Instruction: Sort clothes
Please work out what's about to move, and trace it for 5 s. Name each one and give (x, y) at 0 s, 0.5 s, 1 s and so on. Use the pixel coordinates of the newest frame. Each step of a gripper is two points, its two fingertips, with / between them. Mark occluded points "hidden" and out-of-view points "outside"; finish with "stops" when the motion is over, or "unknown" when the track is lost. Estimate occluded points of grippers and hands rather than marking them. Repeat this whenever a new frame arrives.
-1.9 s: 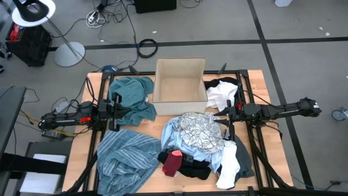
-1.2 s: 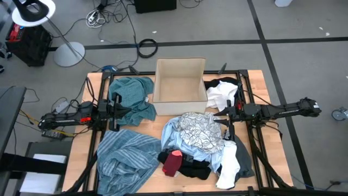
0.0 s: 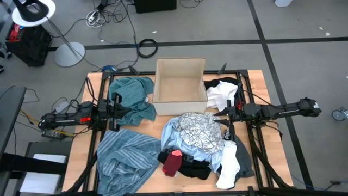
robot's right gripper: (214, 120)/(213, 115) (214, 120)/(213, 115) (214, 120)/(213, 115) (214, 120)/(213, 115) (214, 120)/(213, 115) (213, 119)/(213, 114) (213, 117)/(213, 113) (206, 120)/(206, 118) (198, 129)/(197, 122) (197, 133)/(196, 126) (194, 122)/(194, 122)

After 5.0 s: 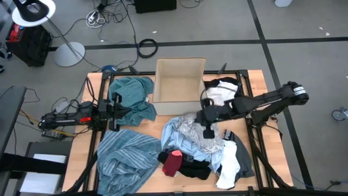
black-and-white patterned garment: (200, 132) (189, 106) (190, 73) (176, 75) (183, 81) (180, 91) stops
white garment: (222, 97) (222, 97) (222, 97) (222, 97) (222, 97) (222, 97) (222, 97) (222, 97) (222, 96) (224, 92) (226, 89)
robot's right gripper: (193, 120)/(193, 120) (192, 80)/(192, 80) (194, 34)/(194, 34) (175, 42)/(175, 42) (179, 65)/(179, 64) (190, 69)/(193, 65) (220, 75)/(225, 72) (226, 94)/(231, 93) (225, 97)/(228, 97) (232, 92)/(232, 92) (233, 77)/(233, 77)

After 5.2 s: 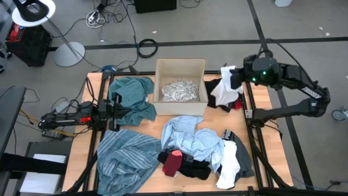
white garment: (227, 87) (197, 77) (184, 77) (182, 85) (181, 92) stops
teal shirt: (132, 101) (132, 101) (132, 101) (132, 101) (132, 101) (132, 101) (132, 101) (135, 98) (148, 84) (161, 69) (171, 64)
robot's left gripper: (131, 109)/(131, 110) (131, 106)/(131, 106) (132, 102)/(132, 103) (134, 99)/(135, 99) (135, 92)/(137, 95) (135, 99)/(139, 101) (132, 100)/(136, 102) (134, 87)/(134, 87) (139, 57)/(139, 57) (161, 20)/(161, 20) (180, 21)/(180, 21)
robot's right gripper: (228, 70)/(228, 70) (200, 47)/(200, 47) (186, 69)/(187, 67) (191, 71)/(195, 65) (225, 78)/(230, 73) (233, 99)/(237, 95) (222, 107)/(225, 103) (216, 116)/(219, 112) (211, 121)/(213, 117) stops

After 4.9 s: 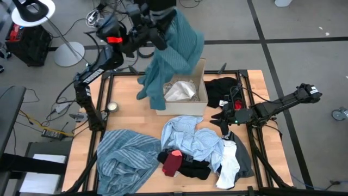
teal shirt: (172, 58) (166, 89) (167, 91) (167, 93) (169, 91) (168, 91) (170, 91) (168, 89) (174, 81) (178, 79) (177, 85)
robot's left gripper: (174, 9)/(174, 9) (184, 65)/(184, 65) (182, 76)/(185, 79) (162, 72)/(165, 76) (143, 90)/(147, 94) (144, 103)/(147, 105) (154, 99)/(154, 99) (160, 65)/(160, 65) (191, 38)/(191, 38) (185, 55)/(185, 55) (180, 84)/(181, 86)

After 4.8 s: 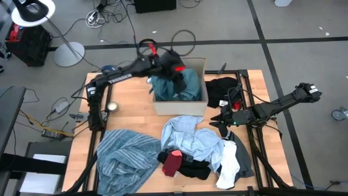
robot's left gripper: (184, 77)/(184, 78) (174, 87)/(175, 89) (175, 89)/(176, 92) (173, 95)/(174, 98) (178, 85)/(180, 88) (165, 82)/(166, 85) (160, 88)/(161, 91) (167, 79)/(168, 82) (176, 84)/(176, 87) (176, 76)/(178, 79) (161, 99)/(162, 103)

